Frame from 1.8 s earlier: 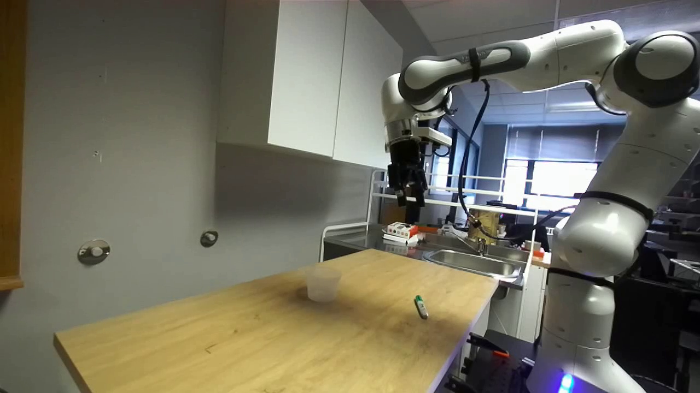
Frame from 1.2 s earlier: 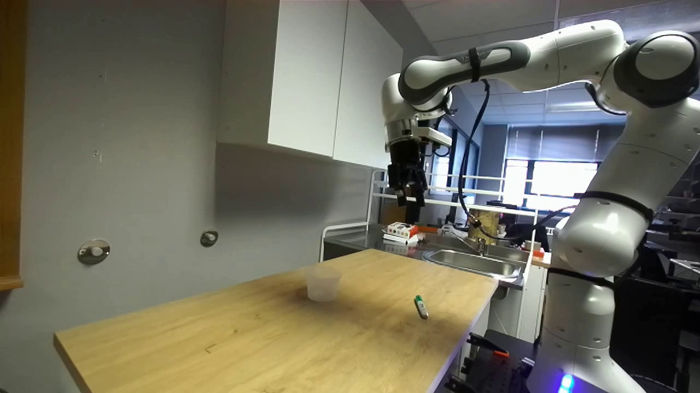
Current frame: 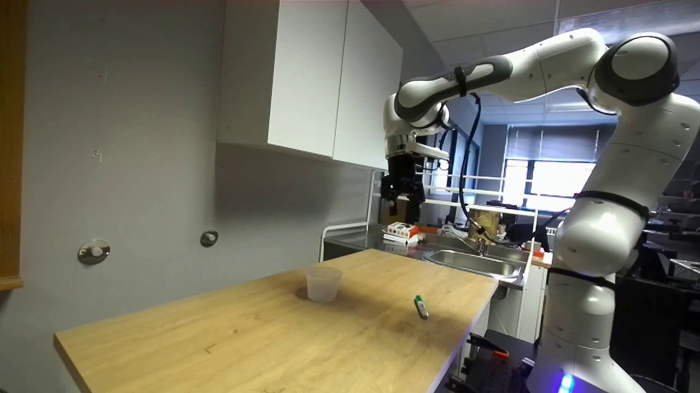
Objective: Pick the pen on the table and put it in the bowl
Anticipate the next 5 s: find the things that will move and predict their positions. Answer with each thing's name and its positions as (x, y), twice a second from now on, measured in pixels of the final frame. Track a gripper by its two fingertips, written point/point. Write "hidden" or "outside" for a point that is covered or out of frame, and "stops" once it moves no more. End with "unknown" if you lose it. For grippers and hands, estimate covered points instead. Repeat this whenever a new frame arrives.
gripper: (416, 217)/(394, 216) (413, 229)/(389, 227) (412, 243)/(385, 242) (418, 260)/(390, 260) (423, 276)/(394, 275) (434, 294)/(405, 292) (444, 310)/(417, 308) (435, 311)/(426, 310) (425, 299)/(425, 299) (431, 295)/(417, 294) (439, 290)/(410, 289)

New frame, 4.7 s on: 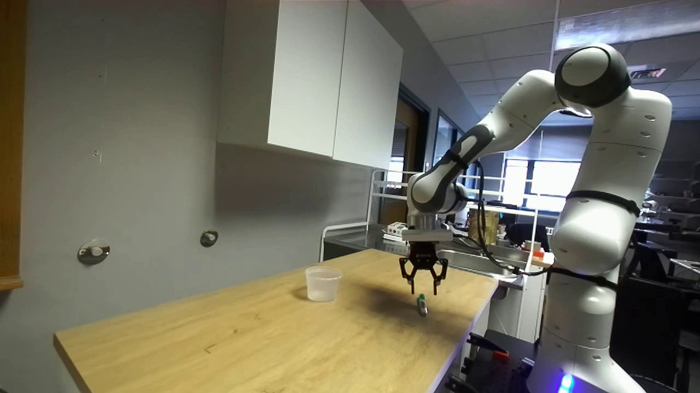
marker pen with green cap: (421, 305) (421, 305) (421, 305) (421, 305) (420, 305) (419, 302) (416, 285) (408, 248) (393, 223) (370, 214) (349, 218)
gripper: (434, 294)/(415, 293) (439, 291)/(409, 290) (436, 296)/(407, 295) (434, 302)/(407, 301) (426, 306)/(417, 306) (424, 306)/(416, 306) (420, 289)/(413, 289) (411, 253)/(404, 252) (397, 222)/(390, 222) (372, 211)/(365, 211) (353, 220)/(346, 221)

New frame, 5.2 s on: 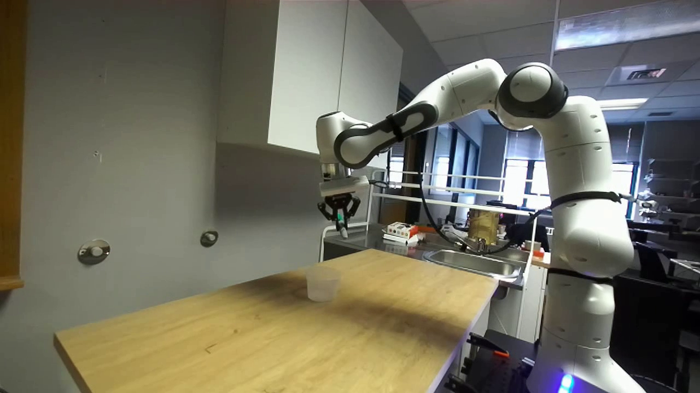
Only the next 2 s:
marker pen with green cap: (342, 224) (326, 240) (324, 252) (326, 259) (326, 273)
gripper: (346, 227)/(339, 228) (331, 242)/(324, 244) (327, 252)/(321, 255) (331, 259)/(325, 261) (334, 262)/(324, 266)

